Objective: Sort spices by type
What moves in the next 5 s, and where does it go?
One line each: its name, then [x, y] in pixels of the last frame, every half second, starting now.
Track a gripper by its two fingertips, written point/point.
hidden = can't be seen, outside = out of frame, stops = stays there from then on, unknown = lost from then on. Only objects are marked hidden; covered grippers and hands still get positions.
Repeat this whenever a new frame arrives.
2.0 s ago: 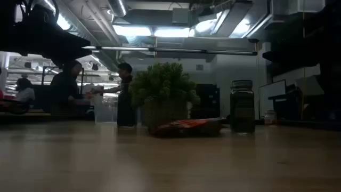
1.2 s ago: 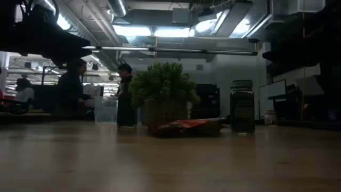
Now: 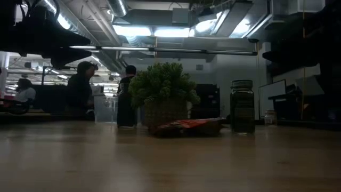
dark green spice bottle: [127, 105] [127, 105] [127, 105] [127, 105] [127, 105] [127, 105] [127, 105] [128, 105] [131, 105] [129, 102] [131, 66]
robot's left gripper: [91, 53]/[90, 43] [89, 37]/[80, 21] [84, 17]/outside [91, 26]/[86, 1] [101, 69]/[99, 67] [109, 87]/[113, 87] [118, 88]/[121, 85] [130, 97]/[133, 96] [137, 94]/[139, 94] [136, 91]/[138, 90] [131, 57]/[134, 55]

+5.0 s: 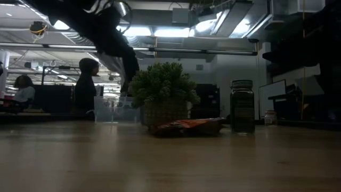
dark green spice bottle: [131, 66] [124, 88] [124, 99] [123, 103] stops
dark green spice bottle: [242, 107] [242, 107] [242, 107] [242, 107] [242, 107] [242, 107] [242, 107] [242, 107] [239, 105] [210, 65] [171, 55]
robot's left gripper: [131, 57]/[134, 55] [126, 77]/[131, 77] [127, 94]/[132, 95] [125, 94]/[133, 94] [127, 85]/[135, 84] [126, 66]/[133, 64] [125, 65]/[132, 62] [119, 73]/[126, 71] [119, 73]/[126, 71] [119, 73]/[127, 70] [119, 64]/[127, 61]
robot's right gripper: [276, 47]/[263, 56] [276, 47]/[263, 56] [276, 47]/[263, 56] [276, 47]/[263, 56] [275, 31]/[262, 46] [269, 24]/[258, 40] [248, 59]/[241, 70] [237, 78]/[230, 89] [230, 87]/[227, 93] [206, 45]/[205, 50] [170, 25]/[173, 30]

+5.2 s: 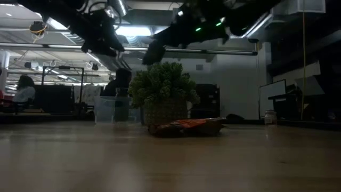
dark green spice bottle: [122, 105] [122, 105] [122, 105] [122, 105] [122, 105] [120, 105] [116, 105] [114, 105] stops
dark green spice bottle: [155, 54] [137, 80] [137, 94] [137, 100] [136, 104] [134, 103] [132, 104] stops
robot's left gripper: [117, 55]/[124, 51] [114, 48]/[121, 44] [112, 53]/[119, 49] [112, 53]/[119, 49] [112, 53]/[119, 49] [111, 54]/[118, 51] [111, 55]/[118, 51] [110, 56]/[117, 52] [113, 51]/[114, 45] [38, 69]/[31, 55] outside
robot's right gripper: [152, 34]/[155, 38] [132, 63]/[136, 65] [132, 71]/[137, 74] [134, 77]/[139, 80] [130, 76]/[135, 80] [126, 72]/[131, 76] [123, 80]/[129, 84] [121, 87]/[128, 90] [120, 86]/[128, 91] [122, 77]/[130, 82] [138, 63]/[143, 68]

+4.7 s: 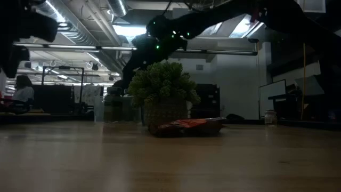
small pale spice jar: hidden hidden hidden hidden [29, 99] [113, 58] hidden hidden hidden hidden hidden
robot's left gripper: [11, 77]/[4, 64] outside outside outside [36, 107]/[34, 97] [137, 60]/[139, 49] [164, 67]/[168, 64] [159, 105]/[163, 105] [157, 115]/[160, 115] [158, 112]/[163, 113] [157, 84]/[161, 83]
robot's right gripper: [123, 68]/[130, 75] [150, 64]/[153, 69] [159, 62]/[161, 65] [191, 51]/[189, 56] [195, 44]/[193, 48] [215, 40]/[214, 45] [235, 62]/[233, 65] [226, 65]/[227, 65] [228, 66]/[229, 67] [229, 66]/[229, 67] [248, 77]/[250, 78]

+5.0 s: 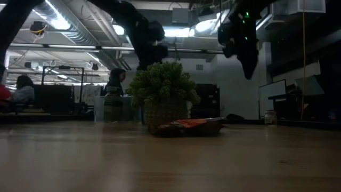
small pale spice jar: [271, 118] [271, 118] [271, 118] [271, 118] [272, 118] [268, 115] [248, 102] [198, 86] hidden hidden hidden
robot's left gripper: [157, 84]/[161, 83] [151, 68]/[155, 66] [153, 68]/[156, 66] [153, 68]/[157, 66] [155, 67]/[158, 65] [143, 53]/[146, 49] [125, 34]/[126, 24] [123, 62]/[121, 52] [129, 63]/[128, 53] stops
robot's right gripper: [248, 77]/[250, 78] [259, 98]/[265, 97] [262, 105]/[269, 104] [268, 111]/[273, 108] [269, 117]/[273, 116] [271, 114]/[275, 113] [245, 98]/[248, 101] [194, 82]/[194, 85] [175, 75]/[176, 77] [170, 88]/[171, 89] [173, 106]/[174, 106]

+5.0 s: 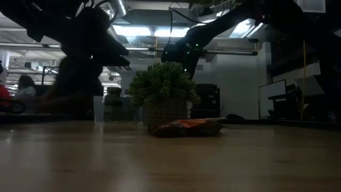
orange spice packet: [186, 128] [186, 128] [186, 128] [186, 128] [186, 128] [186, 128] [186, 128] [186, 128] [185, 127] [189, 118] [198, 89]
dark reddish spice packet: [204, 127] [204, 127] [204, 127] [204, 127] [204, 127] [204, 127] [204, 127] [204, 127] [204, 127] [207, 128] [213, 129]
robot's left gripper: [129, 63]/[128, 54] [129, 63]/[128, 55] [129, 63]/[128, 55] [129, 63]/[128, 55] [130, 68]/[126, 62] [132, 63]/[130, 55] [132, 63]/[131, 54] [132, 64]/[130, 55] [131, 65]/[129, 56] [131, 65]/[129, 56] [130, 62]/[127, 53]
robot's right gripper: [173, 106]/[174, 106] [170, 106]/[172, 106] [171, 105]/[173, 105] [185, 79]/[187, 81] [189, 52]/[188, 60] [220, 31]/[206, 35] [225, 78]/[211, 69] [220, 118]/[209, 101] [217, 127]/[208, 110] [216, 120]/[215, 119] [223, 65]/[223, 65]

